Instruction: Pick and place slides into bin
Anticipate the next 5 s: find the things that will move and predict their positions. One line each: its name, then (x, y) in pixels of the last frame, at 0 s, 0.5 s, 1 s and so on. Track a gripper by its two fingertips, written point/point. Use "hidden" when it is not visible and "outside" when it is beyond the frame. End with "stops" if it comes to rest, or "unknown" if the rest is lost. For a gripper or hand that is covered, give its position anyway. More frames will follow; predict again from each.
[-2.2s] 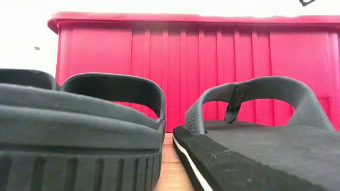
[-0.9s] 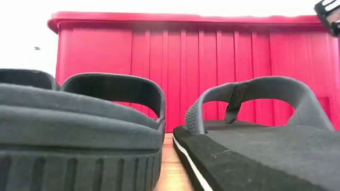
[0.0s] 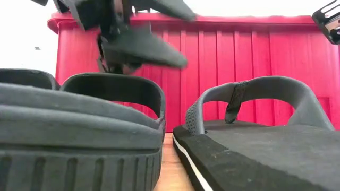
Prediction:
black flip-flop with white stripe: (268, 142) (268, 142) (273, 142) (275, 141) (276, 141) (277, 141) (279, 141) (279, 141) (279, 141) (282, 139) (284, 137)
dark grey slide sandal: (83, 135) (84, 135) (81, 134) (78, 134) (76, 133) (75, 133) (75, 133) (74, 132) (74, 131) (75, 128) (75, 126)
left gripper: (194, 18)/(185, 64) (206, 68)/(196, 92) (213, 78)/(203, 103) (215, 82)/(206, 107) (215, 82)/(205, 107) (217, 76)/(206, 104) (222, 68)/(209, 100) (223, 78)/(210, 105) (223, 88)/(211, 109) (232, 80)/(218, 108) (240, 71)/(224, 106)

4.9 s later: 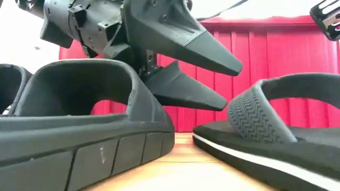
black flip-flop with white stripe: (284, 137) (284, 137) (284, 137) (284, 137) (286, 136) (290, 135) (291, 134) (291, 135) (294, 133) (292, 133) (291, 132)
dark grey slide sandal: (75, 126) (75, 125) (82, 129) (85, 130) (88, 115) (90, 112) (91, 112) (93, 112) (94, 113) (93, 104) (92, 101)
left gripper: (240, 70)/(225, 106) (239, 75)/(223, 108) (241, 82)/(225, 109) (243, 79)/(230, 109) (258, 79)/(241, 110) (264, 75)/(248, 108) (265, 74)/(251, 107) (276, 82)/(256, 112) (288, 73)/(269, 107) (294, 76)/(271, 109) (297, 79)/(272, 111)

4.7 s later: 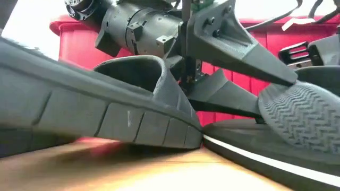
black flip-flop with white stripe: (291, 133) (291, 131) (291, 129) (290, 120) (286, 106) (283, 104) (282, 99) (283, 94) (287, 104) (289, 100) (288, 68)
dark grey slide sandal: (92, 99) (93, 103) (93, 107) (93, 109) (93, 109) (93, 109) (93, 109) (94, 106) (96, 92) (98, 89) (101, 100)
left gripper: (295, 80)/(270, 111) (298, 78)/(273, 111) (300, 77)/(276, 111) (303, 74)/(281, 106) (307, 68)/(289, 95) (311, 62)/(295, 86) (316, 48)/(302, 72) (322, 36)/(308, 62) (323, 53)/(310, 76) (324, 55)/(314, 69) (324, 22)/(318, 34)

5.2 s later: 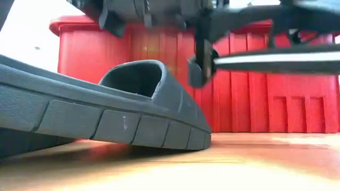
black flip-flop with white stripe: (287, 49) hidden hidden hidden hidden (159, 3) hidden hidden hidden hidden hidden

